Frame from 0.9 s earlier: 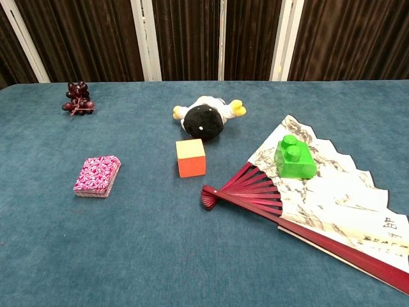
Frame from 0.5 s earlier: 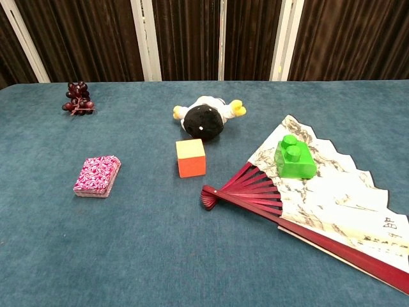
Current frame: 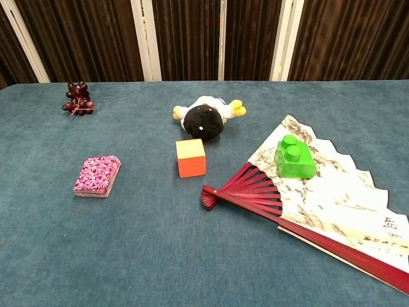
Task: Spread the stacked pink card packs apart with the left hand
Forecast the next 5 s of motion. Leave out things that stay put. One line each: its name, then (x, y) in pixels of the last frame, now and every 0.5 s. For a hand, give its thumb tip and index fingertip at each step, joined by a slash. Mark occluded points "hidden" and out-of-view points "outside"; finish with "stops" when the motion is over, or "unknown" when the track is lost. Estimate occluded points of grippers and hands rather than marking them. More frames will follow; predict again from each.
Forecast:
pink patterned card pack: (97, 173) (97, 173) (97, 173) (95, 177) (94, 163) (89, 175) (115, 192) (131, 203) stops
pink patterned card pack: (98, 177) (98, 177) (98, 177) (96, 180) (95, 166) (90, 178) (116, 196) (132, 207) stops
left robot hand: outside (55, 190)/(88, 132) (84, 194)/(108, 148) (91, 199)/(109, 159) (89, 187)/(109, 144) (77, 199)/(104, 152) (94, 211)/(126, 155) (86, 205)/(118, 145) (75, 197)/(101, 149) (91, 201)/(117, 153) (108, 221)/(142, 167)

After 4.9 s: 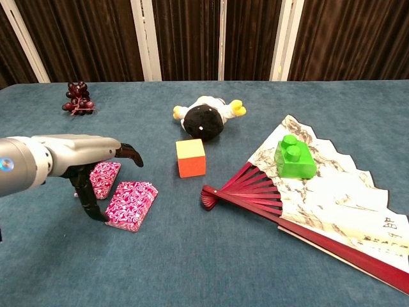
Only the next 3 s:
pink patterned card pack: (131, 203) (131, 203) (131, 205) (128, 182) (71, 191) (53, 217) (55, 227)
left robot hand: (107, 219)/(141, 165) (115, 226)/(144, 176) (123, 228)/(146, 185) (120, 206)/(142, 162) (58, 215)/(89, 169) (35, 242)/(75, 192) (26, 238)/(74, 170)

